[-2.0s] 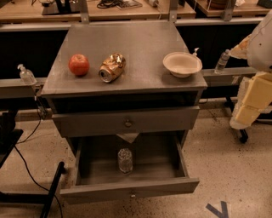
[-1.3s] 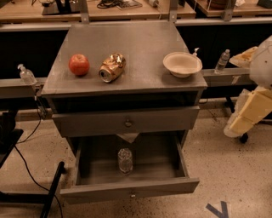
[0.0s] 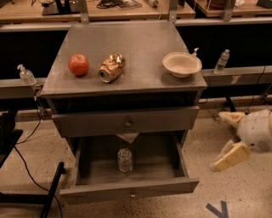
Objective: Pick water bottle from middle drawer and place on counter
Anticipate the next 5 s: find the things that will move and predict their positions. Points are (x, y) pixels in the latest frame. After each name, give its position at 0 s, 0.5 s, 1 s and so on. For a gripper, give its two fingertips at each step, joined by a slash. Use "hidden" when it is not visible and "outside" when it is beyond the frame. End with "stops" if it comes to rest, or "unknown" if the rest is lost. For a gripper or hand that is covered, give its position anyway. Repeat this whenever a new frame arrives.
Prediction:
robot gripper with yellow fingers: (219, 114)/(212, 169) (208, 130)/(199, 179) (203, 135)/(194, 183) (199, 135)/(191, 183) (188, 133)/(182, 181) (179, 137)/(174, 185) (177, 139)/(171, 186) (170, 141)/(161, 184) (164, 142)/(150, 183) (157, 143)/(141, 180) (152, 141)/(135, 176)

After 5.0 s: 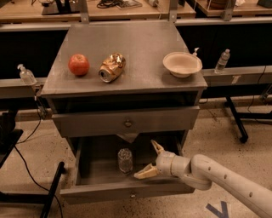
clear plastic water bottle: (125, 161) (125, 161) (125, 161) (125, 161) (124, 160) (123, 157) (124, 152) (126, 148) (130, 143) (138, 134) (150, 119)
robot gripper with yellow fingers: (152, 141)/(135, 176) (145, 140)/(129, 176) (138, 140)/(124, 176) (129, 142)/(119, 174) (121, 146)/(116, 167) (117, 146)/(114, 160) (117, 140)/(114, 155) (119, 135)/(116, 151) (122, 131)/(120, 147) (130, 122)/(127, 138) (142, 107)/(138, 124)

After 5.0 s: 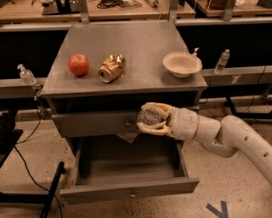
clear plastic water bottle: (150, 119) (162, 96) (173, 73) (170, 60) (156, 54) (153, 57) (150, 54) (139, 41) (127, 37) (126, 43) (126, 48)
robot gripper with yellow fingers: (142, 107)/(138, 124) (155, 81)/(148, 104) (162, 55)/(156, 83) (159, 41)/(155, 73) (144, 38)/(149, 73) (141, 42)/(146, 75) (138, 38)/(144, 72) (125, 30)/(137, 59) (110, 33)/(129, 54) (112, 38)/(130, 57) (113, 43)/(130, 61)

